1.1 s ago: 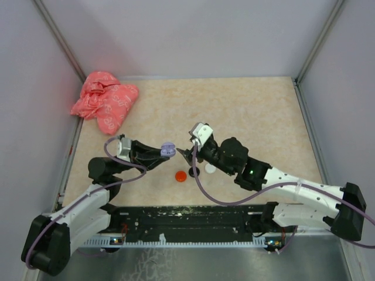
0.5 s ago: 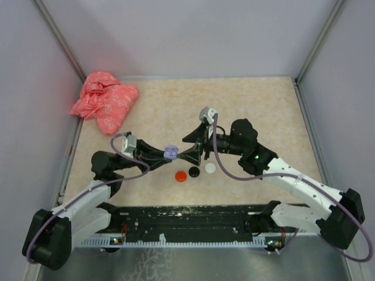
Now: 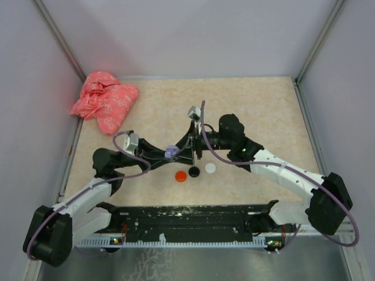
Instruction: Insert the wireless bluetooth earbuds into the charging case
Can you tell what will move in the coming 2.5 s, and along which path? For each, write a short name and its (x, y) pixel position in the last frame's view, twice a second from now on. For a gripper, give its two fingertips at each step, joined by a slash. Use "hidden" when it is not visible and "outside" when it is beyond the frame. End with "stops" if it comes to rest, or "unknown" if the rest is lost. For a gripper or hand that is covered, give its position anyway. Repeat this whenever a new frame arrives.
purple earbud charging case: (172, 152) (173, 151) (174, 150) (184, 157) stops
robot's left gripper: (172, 155)/(172, 159) (173, 154)/(174, 157) (173, 152)/(175, 153) (184, 162)/(186, 162) (181, 161)/(188, 160) (156, 148)/(171, 149)
robot's right gripper: (170, 159)/(173, 148) (174, 157)/(177, 144) (199, 152)/(211, 143) (213, 153)/(226, 146) (216, 153)/(230, 146) (230, 151)/(248, 145)

